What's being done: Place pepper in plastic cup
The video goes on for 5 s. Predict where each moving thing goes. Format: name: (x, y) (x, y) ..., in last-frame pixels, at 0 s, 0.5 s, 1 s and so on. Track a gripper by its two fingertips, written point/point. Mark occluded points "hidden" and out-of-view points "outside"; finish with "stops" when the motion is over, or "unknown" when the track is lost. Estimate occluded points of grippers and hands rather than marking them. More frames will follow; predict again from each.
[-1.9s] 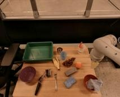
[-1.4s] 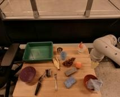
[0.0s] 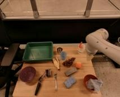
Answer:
robot's right gripper: (88, 62)/(85, 51) (81, 52)/(80, 43) (82, 51)/(81, 41) (83, 51)/(82, 41) (84, 49)/(83, 40) (84, 46)/(82, 37) (84, 46)/(82, 38) (83, 47)/(80, 39) (82, 49)/(79, 41) (82, 50)/(80, 42) (82, 50)/(80, 42)

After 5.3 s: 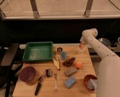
red chili pepper: (80, 46) (81, 46) (81, 44) (83, 38) (79, 35) (70, 38) (63, 41) (63, 42) (63, 44) (64, 48) (64, 50)
robot's right gripper: (82, 49)/(80, 43) (82, 45)/(82, 45) (83, 42)/(83, 42) (86, 36)/(86, 35) (84, 32)/(84, 31) (74, 34)/(74, 33) (68, 39)/(68, 39) (68, 39)/(68, 39) (68, 42)/(68, 41) (69, 46)/(69, 45) (69, 50)/(68, 47)

